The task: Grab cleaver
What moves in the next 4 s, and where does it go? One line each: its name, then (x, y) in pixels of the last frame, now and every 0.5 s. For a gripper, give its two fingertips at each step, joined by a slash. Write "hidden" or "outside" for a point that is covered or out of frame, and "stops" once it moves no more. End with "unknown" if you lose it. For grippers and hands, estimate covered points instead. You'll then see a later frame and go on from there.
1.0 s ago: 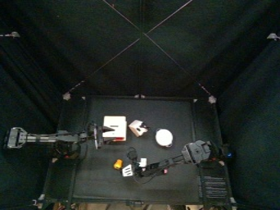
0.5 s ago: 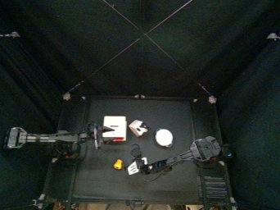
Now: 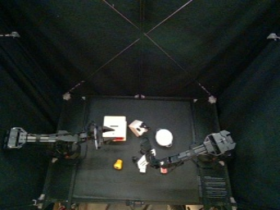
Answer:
right gripper: (133, 163)/(133, 157) (141, 151)/(141, 146) (142, 145)/(142, 140) (142, 140)/(143, 133) (137, 129)/(142, 124) (137, 129)/(143, 123) (137, 134)/(143, 126) stops

